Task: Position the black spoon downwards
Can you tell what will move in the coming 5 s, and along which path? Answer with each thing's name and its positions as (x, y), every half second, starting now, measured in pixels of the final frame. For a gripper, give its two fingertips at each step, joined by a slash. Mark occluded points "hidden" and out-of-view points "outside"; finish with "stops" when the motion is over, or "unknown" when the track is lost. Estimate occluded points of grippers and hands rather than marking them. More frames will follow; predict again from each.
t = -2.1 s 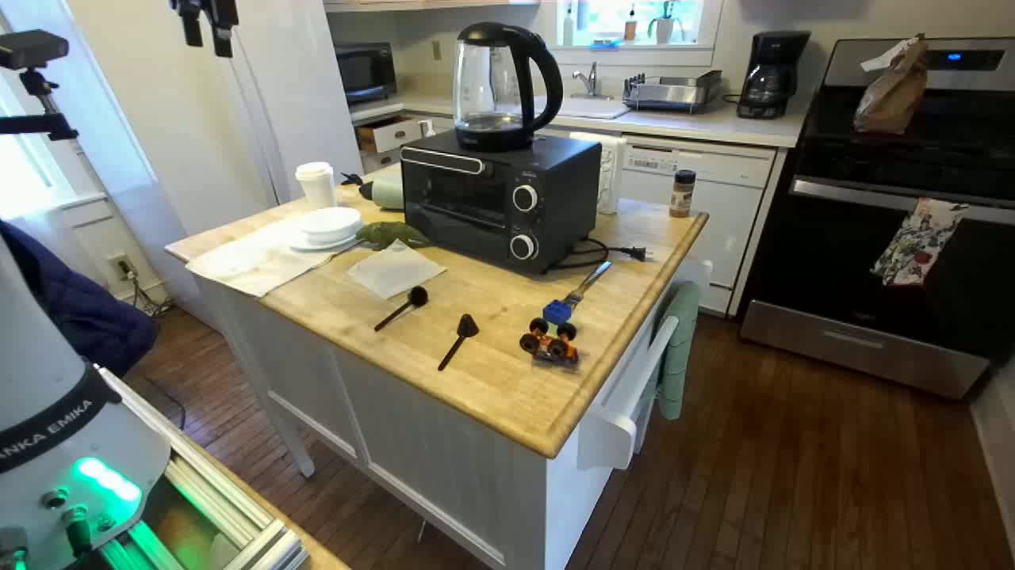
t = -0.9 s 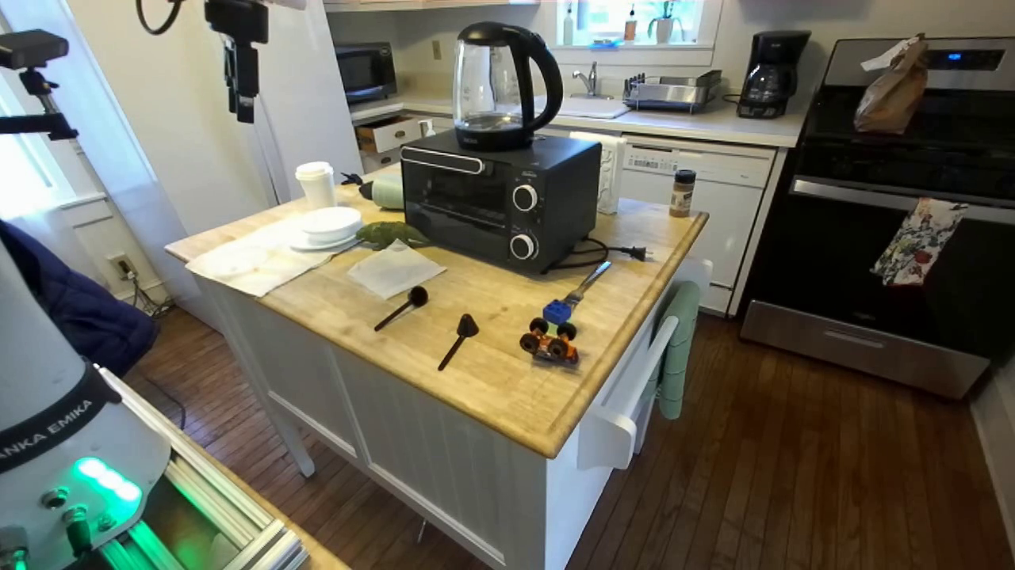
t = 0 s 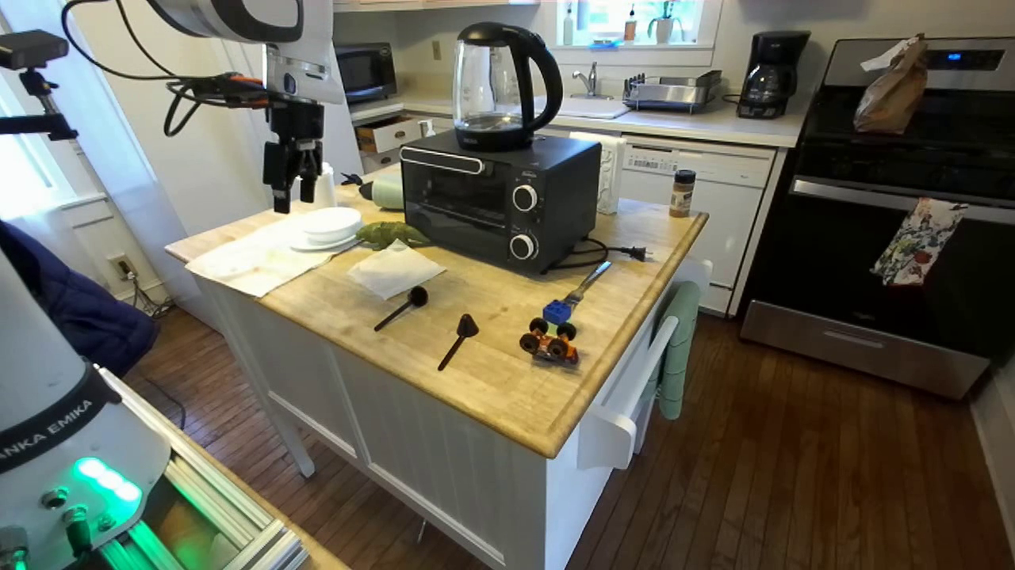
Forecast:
gripper: (285, 211)/(308, 201) (284, 215)/(308, 205) (309, 242)/(337, 233) (341, 282)/(374, 265) (355, 297)/(391, 275) (358, 296)/(394, 274) (377, 301)/(409, 277) (387, 299)/(418, 275) (391, 301)/(421, 278) (399, 306)/(428, 284) (404, 306)/(429, 287)

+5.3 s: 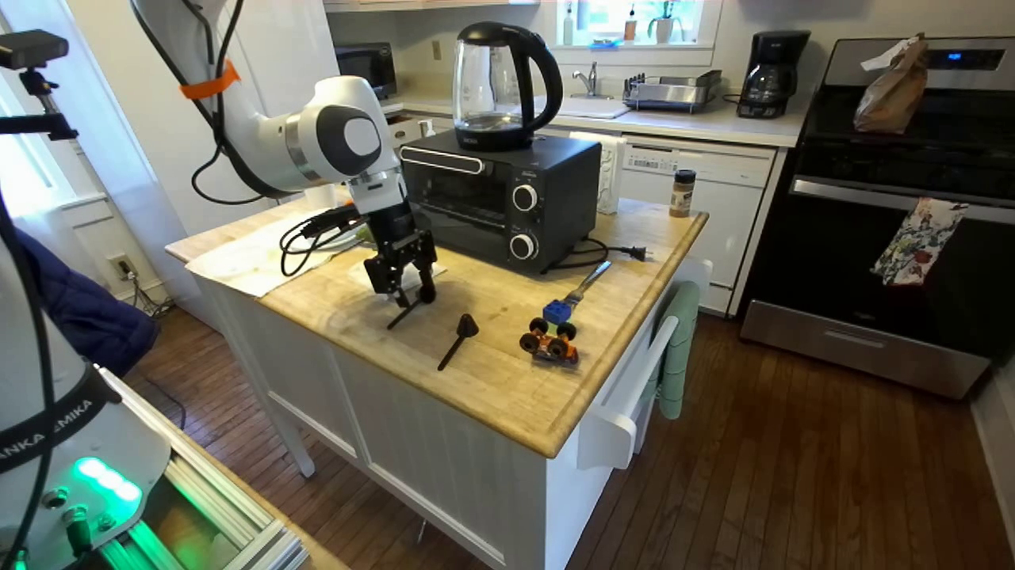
black spoon: (414, 306) (416, 306) (420, 307) (420, 308) (419, 309) (420, 310) (423, 310) (425, 311) (428, 314) stops
gripper: (406, 306)/(429, 288) (406, 306)/(429, 288) (408, 306)/(428, 291) (414, 303)/(427, 292) (416, 302)/(427, 293) (418, 300)/(425, 295) (421, 301)/(426, 297) (416, 312)/(440, 295) (414, 318)/(442, 299) (418, 318)/(443, 300) (425, 315)/(443, 301)

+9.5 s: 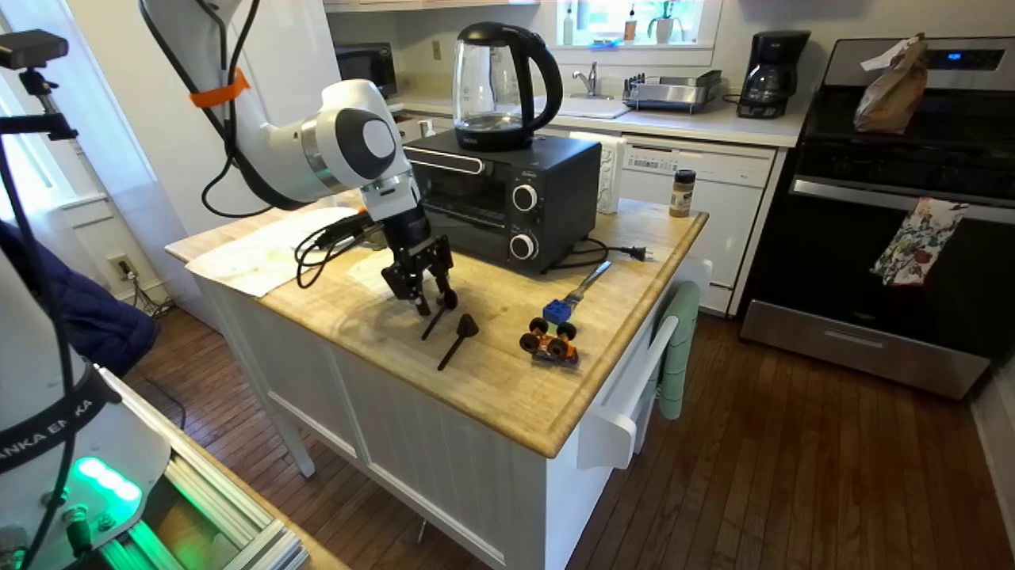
black spoon: (441, 312) (442, 313) (442, 313) (449, 317) (452, 319) (452, 321) (454, 315) (453, 312) (442, 312) (431, 313) (406, 312)
gripper: (427, 312)/(447, 295) (430, 310)/(450, 291) (434, 312)/(451, 294) (442, 319)/(459, 300) (446, 316)/(458, 301) (448, 315)/(457, 303) (450, 315)/(458, 305) (452, 315)/(460, 306) (443, 311)/(451, 303) (433, 309)/(444, 301) (410, 306)/(422, 300)

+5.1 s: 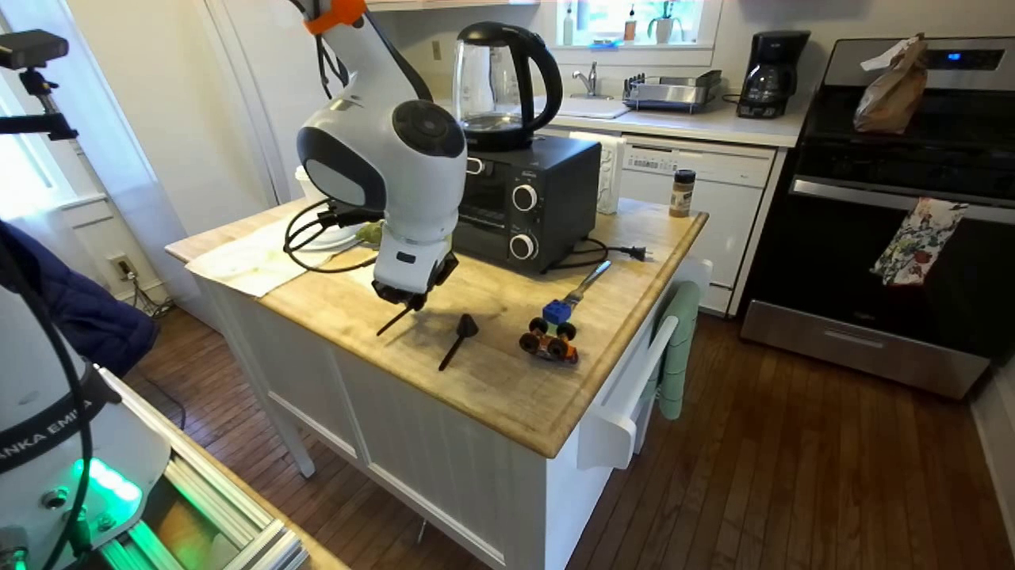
black spoon: (403, 312) (386, 311) (373, 308) (368, 302) (362, 297) (358, 296) (359, 297) (362, 295) (354, 298) (344, 302) (344, 302)
gripper: (407, 305)/(420, 300) (391, 302)/(404, 298) (377, 303)/(390, 300) (372, 296)/(385, 294) (369, 291)/(382, 289) (365, 290)/(381, 289) (366, 290)/(384, 289) (371, 289)/(383, 288) (359, 283)/(371, 282) (344, 291)/(375, 290) (343, 293)/(391, 288)

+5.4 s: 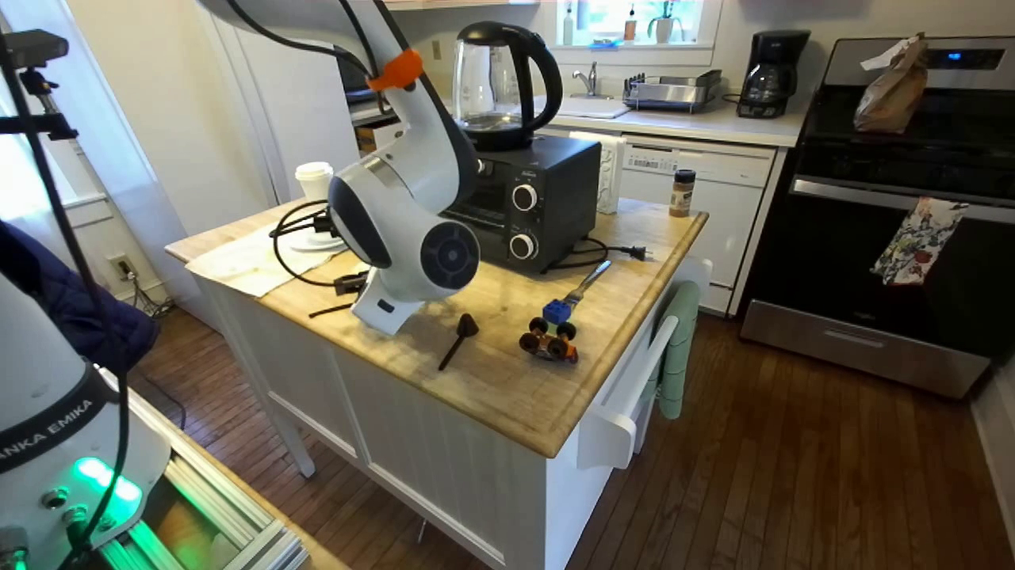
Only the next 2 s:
gripper: (349, 289)/(398, 280) (343, 278)/(389, 265) (329, 273)/(367, 254) (328, 257)/(354, 231) (327, 247)/(348, 218)

